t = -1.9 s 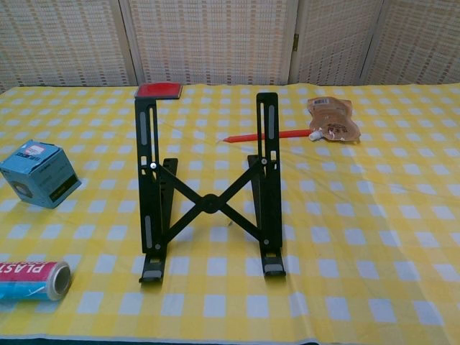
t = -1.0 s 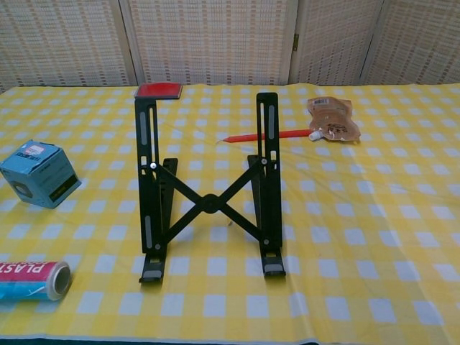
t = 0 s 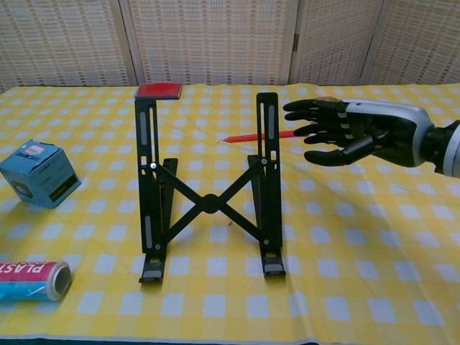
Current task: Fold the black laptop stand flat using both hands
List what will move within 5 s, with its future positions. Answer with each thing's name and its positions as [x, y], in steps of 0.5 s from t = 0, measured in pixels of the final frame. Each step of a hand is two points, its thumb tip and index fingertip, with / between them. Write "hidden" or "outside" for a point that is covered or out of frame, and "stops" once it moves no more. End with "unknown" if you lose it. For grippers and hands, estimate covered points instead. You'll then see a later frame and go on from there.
black laptop stand: [210, 191] [206, 188] [201, 195] [199, 200] stops
left robot hand: outside [11, 206]/[55, 109] [66, 231]/[105, 133] [112, 246]/[147, 151] [137, 239]/[164, 151] [144, 221]/[165, 138] [144, 230]/[166, 170] [149, 230]/[167, 185] [147, 229]/[162, 196] [143, 231]/[150, 201] [144, 235]/[149, 201]
right robot hand: [304, 155]/[283, 108] [269, 134]/[246, 87] [294, 163]/[249, 96] [310, 183]/[253, 103] [317, 202]/[253, 115] [322, 226]/[251, 130] [321, 227]/[253, 135] [320, 214]/[258, 129] [321, 209]/[262, 129] [323, 211]/[265, 129] [326, 211]/[267, 130]

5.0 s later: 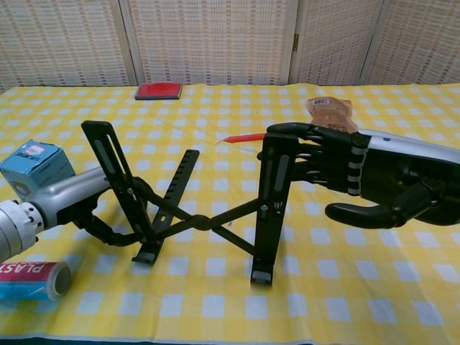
black laptop stand: [200, 203] [205, 204] [205, 205] [204, 205] [204, 206] [203, 207] [203, 208] [210, 198] [216, 213] [217, 217] [217, 217]
left robot hand: [144, 235]/[149, 201] [146, 242]/[155, 207] [140, 234]/[160, 194] [131, 226]/[152, 184] [128, 221]/[149, 180] [124, 216]/[145, 173] [103, 202]/[123, 151] [90, 194]/[114, 142] [100, 174]/[130, 125] [132, 179]/[172, 118] [151, 196]/[192, 133]
right robot hand: [326, 211]/[267, 130] [319, 211]/[262, 132] [296, 205]/[248, 140] [287, 197]/[250, 159] [280, 216]/[247, 185] [281, 225]/[246, 187] [255, 197]/[227, 137] [261, 126]/[257, 79] [310, 85]/[299, 23] [322, 148]/[286, 99] [312, 205]/[281, 172]

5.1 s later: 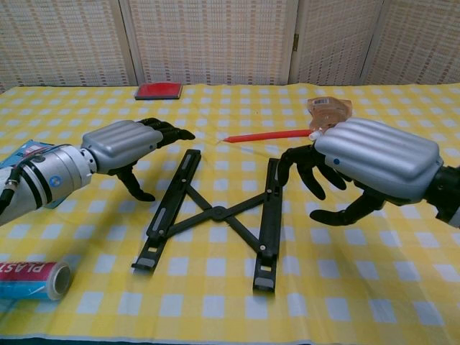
black laptop stand: [217, 217] [217, 217] [216, 217] [212, 218] [206, 222] [202, 226] [202, 226] [201, 226] [198, 223] [203, 211] [205, 218]
left robot hand: [155, 199]/[195, 137] [159, 203]/[196, 139] [160, 206]/[197, 141] [163, 210]/[201, 144] [170, 215]/[210, 147] [152, 196]/[185, 124] [123, 188]/[153, 114] [113, 192]/[141, 119] [110, 194]/[137, 121] [109, 193]/[134, 121] [93, 175]/[117, 100]
right robot hand: [310, 215]/[281, 185] [299, 233]/[278, 212] [279, 236]/[259, 216] [265, 236]/[244, 217] [243, 240]/[223, 221] [238, 244]/[171, 189] [239, 247]/[162, 218] [238, 248]/[165, 224] [230, 244]/[161, 221] [218, 229]/[180, 213] [224, 206]/[153, 160]

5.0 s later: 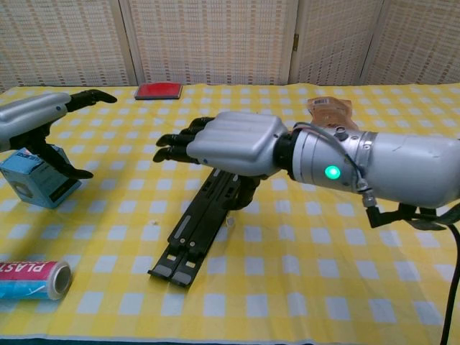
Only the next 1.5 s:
left robot hand: [93, 175]/[117, 100] [7, 60]/[22, 0] outside outside
right robot hand: [224, 206]/[153, 160] [412, 116]/[372, 32] outside outside

